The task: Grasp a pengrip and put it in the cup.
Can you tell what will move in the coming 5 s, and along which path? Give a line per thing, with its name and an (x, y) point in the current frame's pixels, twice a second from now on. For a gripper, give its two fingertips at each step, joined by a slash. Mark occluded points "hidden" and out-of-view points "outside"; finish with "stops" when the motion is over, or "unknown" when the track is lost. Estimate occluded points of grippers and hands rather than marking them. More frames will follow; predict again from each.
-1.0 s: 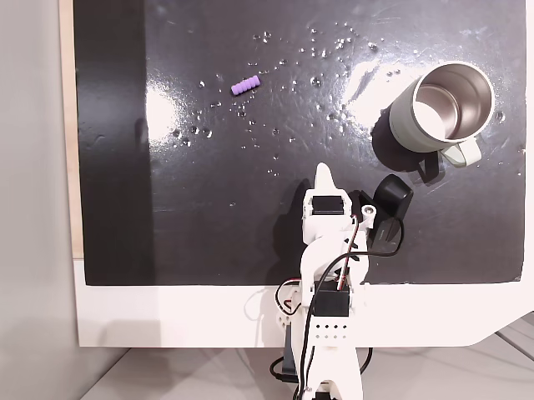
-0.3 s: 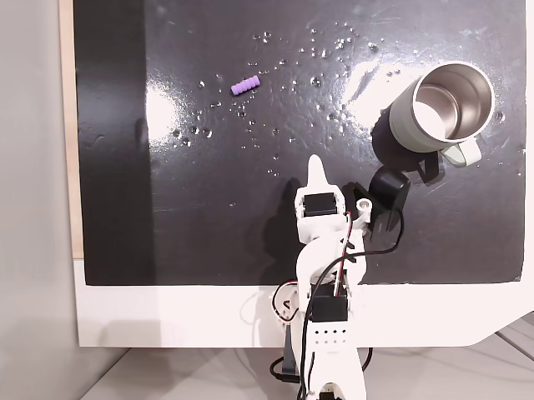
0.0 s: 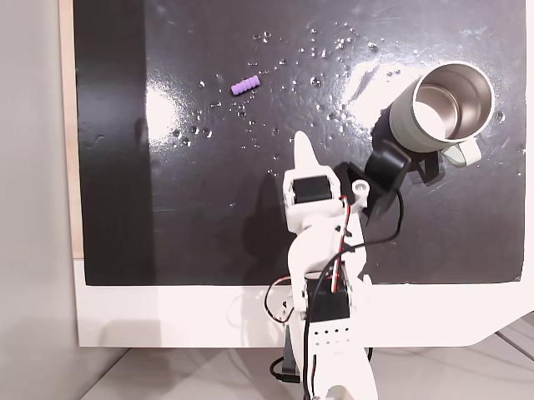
purple pen grip: (245, 85) (245, 85) hidden hidden hidden hidden hidden hidden hidden hidden (440, 122)
gripper: (300, 137)/(300, 137) (247, 78)/(247, 78) (211, 42)/(211, 42) (212, 32)/(212, 32) (226, 65)/(226, 65) (235, 88)/(235, 75) (251, 95)/(252, 75) (248, 98)/(248, 90) (265, 92)/(265, 92) (347, 108)/(347, 108) (447, 131)/(447, 130)

